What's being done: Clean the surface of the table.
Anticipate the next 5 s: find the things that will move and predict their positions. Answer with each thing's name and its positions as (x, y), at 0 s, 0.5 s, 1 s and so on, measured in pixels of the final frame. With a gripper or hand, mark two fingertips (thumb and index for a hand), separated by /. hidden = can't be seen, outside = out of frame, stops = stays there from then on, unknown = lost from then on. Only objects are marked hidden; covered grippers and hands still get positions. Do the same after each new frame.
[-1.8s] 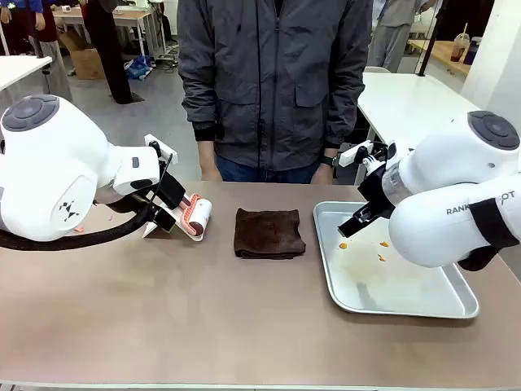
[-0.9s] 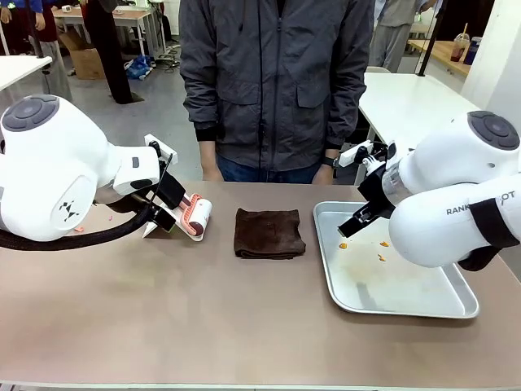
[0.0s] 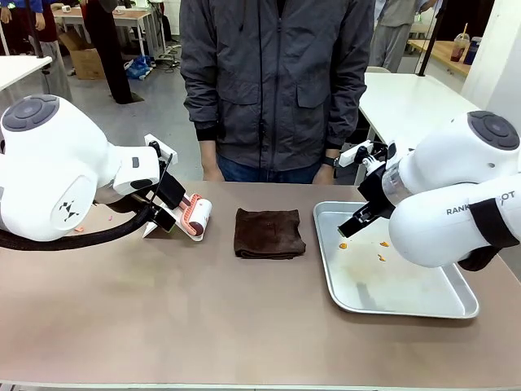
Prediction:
robot's left gripper: (170, 230)/(141, 211) (168, 237)/(140, 219) (130, 211)/(103, 200) (27, 177)/(19, 184) outside outside outside outside/(8, 165) (79, 131)/(70, 154) (129, 156)/(106, 172) (145, 169)/(120, 184)
robot's right gripper: (367, 213)/(341, 231) (380, 221)/(352, 236) (404, 223)/(373, 215) (451, 192)/(446, 156) (505, 201)/(519, 160) (512, 211)/outside (508, 213)/(519, 176) (468, 192)/(461, 163) (376, 196)/(351, 175) (321, 216)/(289, 199) (305, 233)/(272, 217)

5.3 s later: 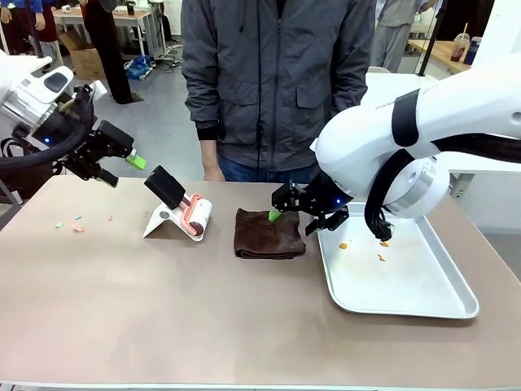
pink lint roller with black handle: (182, 204) (182, 204) (182, 204) (182, 204) (182, 204) (182, 204) (182, 204) (182, 204) (184, 204) (182, 194) (176, 178)
robot's left gripper: (144, 170)/(119, 185) (143, 179)/(116, 192) (154, 173)/(128, 187) (165, 171)/(139, 186) (171, 178)/(146, 192) (176, 183)/(150, 196) (177, 186)/(156, 196) (175, 186)/(162, 192) (176, 187)/(170, 190) (177, 188)/(171, 190) (175, 173)/(169, 177)
robot's right gripper: (306, 233)/(272, 218) (316, 225)/(282, 215) (301, 227)/(267, 219) (299, 232)/(265, 227) (302, 229)/(268, 228) (300, 231)/(266, 230) (297, 232)/(269, 230) (284, 232)/(279, 231) (283, 230)/(278, 230) (283, 230)/(279, 230) (286, 227)/(282, 226)

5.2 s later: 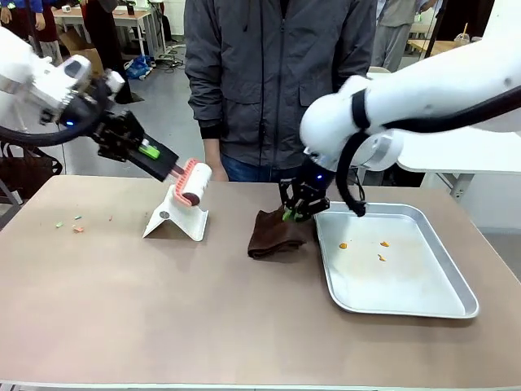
pink lint roller with black handle: (173, 171) (114, 154) (46, 168) (2, 189) hidden hidden hidden hidden hidden hidden hidden
brown cloth: (281, 232) (301, 207) (368, 201) (449, 206) (482, 210) (481, 210) (481, 210) (481, 210) (481, 210) (473, 212) (444, 216)
hand on the right: (315, 187)/(321, 197) (314, 187)/(320, 197) (314, 187)/(320, 197) (312, 187)/(318, 196) (310, 187)/(316, 196) (309, 187)/(315, 196) (312, 185)/(319, 196) (323, 178)/(340, 194) (335, 170)/(361, 192) stops
robot's left gripper: (158, 158)/(154, 163) (97, 145)/(97, 153) outside outside outside stops
robot's right gripper: (289, 221)/(285, 219) (288, 181)/(287, 178) (375, 195)/(377, 190) (468, 184)/(471, 178) (491, 196)/(495, 190) (492, 193)/(496, 187) (492, 193)/(496, 187) (492, 193)/(496, 187) (492, 193)/(496, 187) (492, 193)/(496, 187) (445, 201)/(446, 196)

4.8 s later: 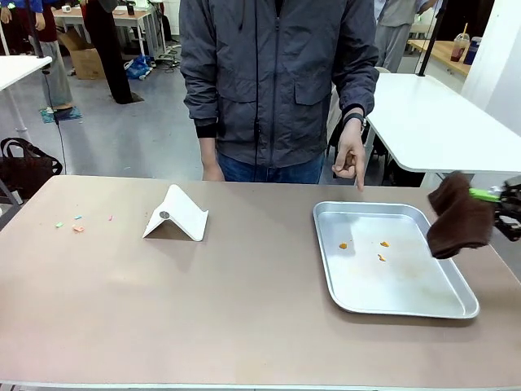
brown cloth: (460, 216) (421, 216) (430, 232) (437, 244) (407, 245) (382, 243) (364, 243) (353, 246) (357, 247) (375, 245) (392, 244)
hand on the left: (223, 182)/(217, 192) (223, 182)/(217, 192) (223, 183)/(216, 192) (220, 183)/(213, 193) (215, 184)/(209, 193) (208, 185)/(202, 195) (201, 187)/(195, 196) (194, 195)/(188, 204) (193, 199)/(188, 209) (201, 191)/(195, 200) (216, 185)/(211, 195)
hand on the right: (334, 169)/(361, 191) (331, 169)/(357, 190) (330, 169)/(356, 190) (329, 168)/(355, 189) (326, 167)/(351, 187) (316, 164)/(340, 182) (307, 175)/(320, 185) (305, 192)/(311, 199) (305, 198)/(310, 206) (301, 192)/(306, 201) (307, 189)/(312, 198)
robot's right gripper: (471, 199)/(473, 194) (425, 200)/(424, 196) (434, 216)/(430, 214) (439, 227)/(435, 225) (404, 231)/(400, 229) (373, 230)/(370, 228) (350, 235)/(347, 232) (335, 242)/(332, 240) (338, 244)/(335, 243) (358, 239)/(354, 237) (386, 239)/(383, 237)

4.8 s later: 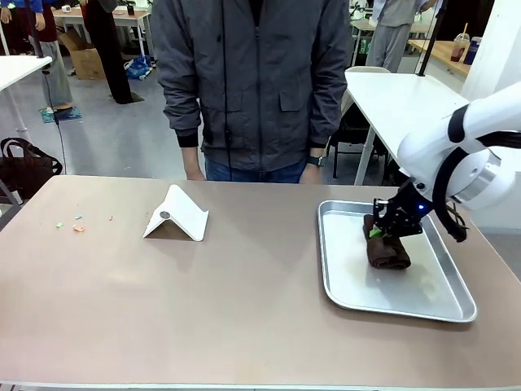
brown cloth: (385, 244) (401, 244) (386, 231) (384, 227) (426, 215) (458, 216) (484, 217) stops
hand on the left: (205, 186)/(199, 195) (233, 185)/(227, 195) (232, 185)/(226, 195) (230, 186)/(225, 195) (227, 187)/(221, 196) (226, 187)/(221, 196) (226, 187)/(220, 196) (227, 186)/(221, 196) (230, 186)/(224, 195) (235, 185)/(230, 195) (236, 184)/(230, 194)
hand on the right: (299, 188)/(304, 198) (320, 189)/(325, 199) (321, 188)/(326, 198) (318, 189)/(323, 199) (316, 189)/(321, 199) (315, 189)/(320, 199) (315, 189)/(320, 199) (316, 189)/(320, 199) (319, 190)/(323, 200) (323, 190)/(327, 200) (323, 190)/(327, 200)
robot's right gripper: (375, 238)/(372, 236) (398, 236)/(395, 234) (387, 220)/(385, 217) (387, 212)/(387, 208) (429, 199)/(429, 194) (488, 198)/(489, 193) (492, 201)/(494, 196) stops

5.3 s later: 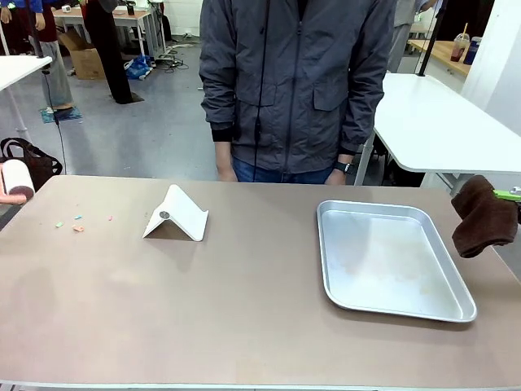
pink lint roller with black handle: (2, 182) (5, 220) (6, 227) (10, 228) (16, 229) (26, 228) (45, 225) (68, 221) (86, 218) (83, 215) (51, 204)
small colored paper scraps: (79, 224) (79, 224) (79, 224) (79, 224) (79, 224) (79, 224) (83, 224) (97, 222) (115, 219) (124, 218) hidden
robot's left gripper: outside outside outside outside outside outside (16, 217)/(12, 225) (44, 212)/(40, 219) (68, 208)/(64, 215) (69, 207)/(65, 214) (14, 191)/(12, 199)

